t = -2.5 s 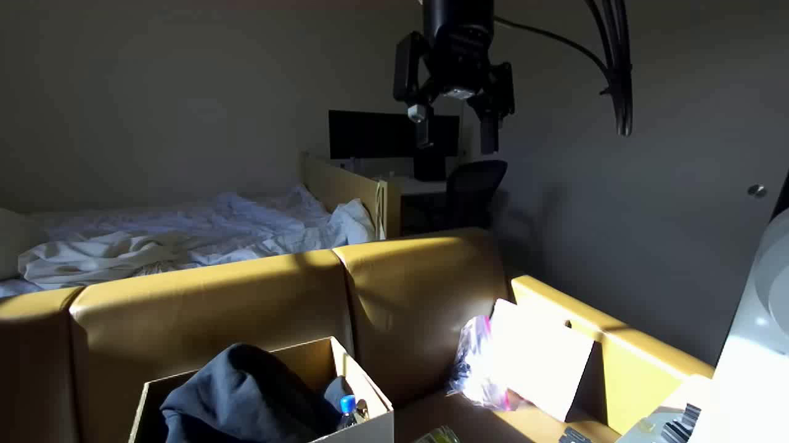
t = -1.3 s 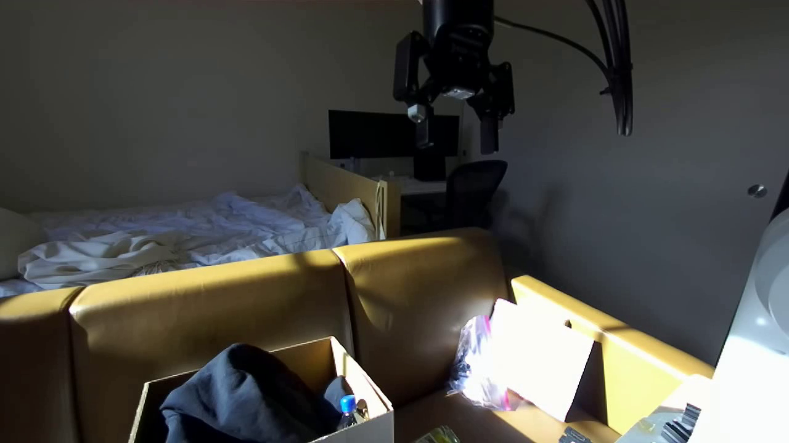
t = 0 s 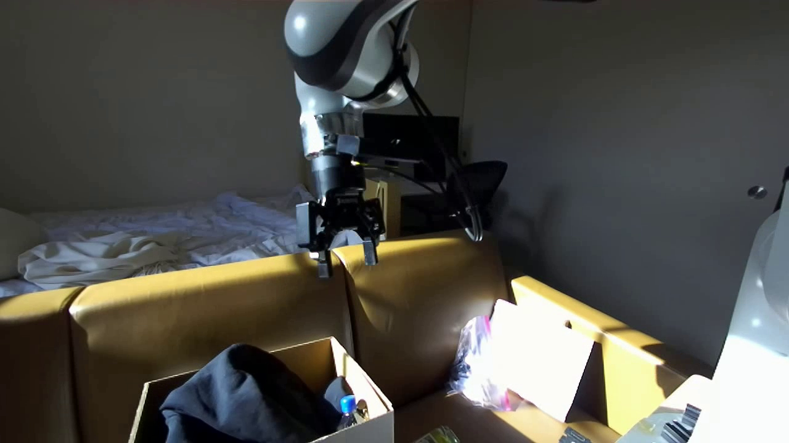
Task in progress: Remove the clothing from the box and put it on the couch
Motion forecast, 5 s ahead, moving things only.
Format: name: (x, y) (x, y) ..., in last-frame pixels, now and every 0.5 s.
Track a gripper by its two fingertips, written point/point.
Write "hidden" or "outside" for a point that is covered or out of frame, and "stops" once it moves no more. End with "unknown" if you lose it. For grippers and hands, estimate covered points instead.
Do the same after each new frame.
gripper: (372, 263)/(330, 275) (266, 324)/(212, 356) (263, 322)/(208, 354) (269, 340)/(219, 371) (270, 351)/(228, 378) (237, 381)/(191, 409) (235, 378)/(193, 408) (262, 381)/(228, 413) (234, 405)/(212, 421) (212, 416)/(207, 419) outside

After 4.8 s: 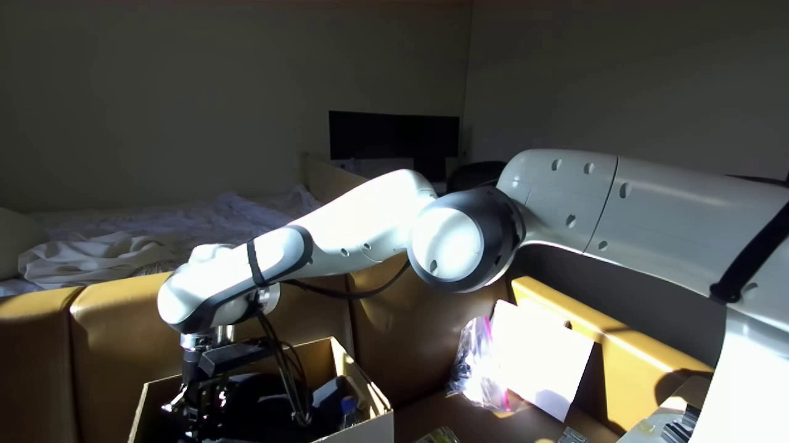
dark blue sweatshirt: (248, 410) (231, 410) (222, 404) (226, 405) (229, 406) stops
gripper: (206, 442)/outside (140, 438)/(132, 441) (144, 379)/(136, 382) (123, 331)/(113, 335) (141, 267)/(128, 271) (188, 326)/(151, 355) (189, 360)/(139, 404) (197, 386)/(150, 425) (197, 433)/outside outside outside

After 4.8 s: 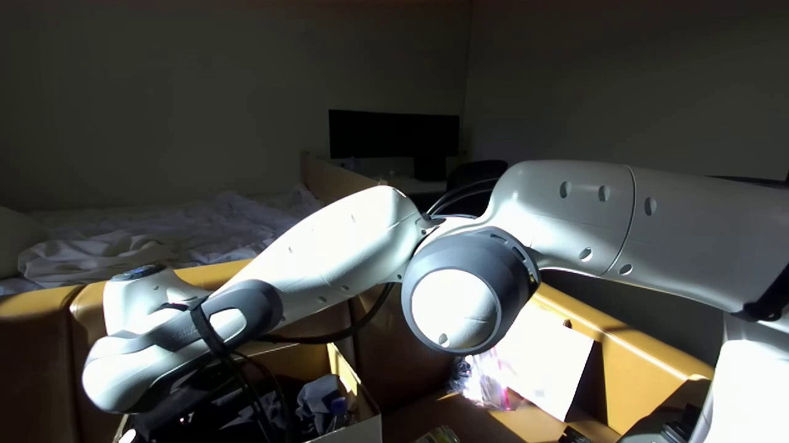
dark blue sweatshirt: (232, 411) (228, 408) (225, 403) (246, 373) (268, 320) (320, 265) (383, 209) (441, 158) (432, 171) (460, 192) (471, 210)
gripper: outside (138, 441)/outside (146, 407)/(139, 410) (216, 313)/(210, 315) (262, 211)/(256, 212) (340, 113)/(335, 115) (411, 50)/(407, 52) (423, 44)/(419, 46) (437, 46)/(433, 49) (471, 69)/(467, 71) (452, 124)/(448, 125)

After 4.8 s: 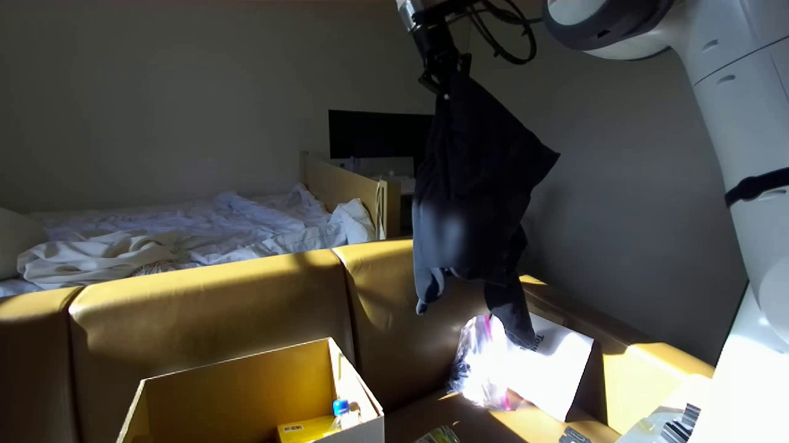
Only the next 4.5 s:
dark blue sweatshirt: (477, 204) (463, 218) (448, 232) (437, 259) (437, 270) (442, 310) (436, 338) (439, 358) (434, 379) (432, 396)
gripper: (463, 106)/(459, 108) (443, 132)/(439, 134) (441, 130)/(438, 131) (438, 163)/(435, 164) (437, 170)/(434, 171) (437, 211)/(434, 213) (432, 254)/(429, 255) (445, 275)/(439, 278) (421, 230)/(400, 238) (382, 165)/(345, 173)

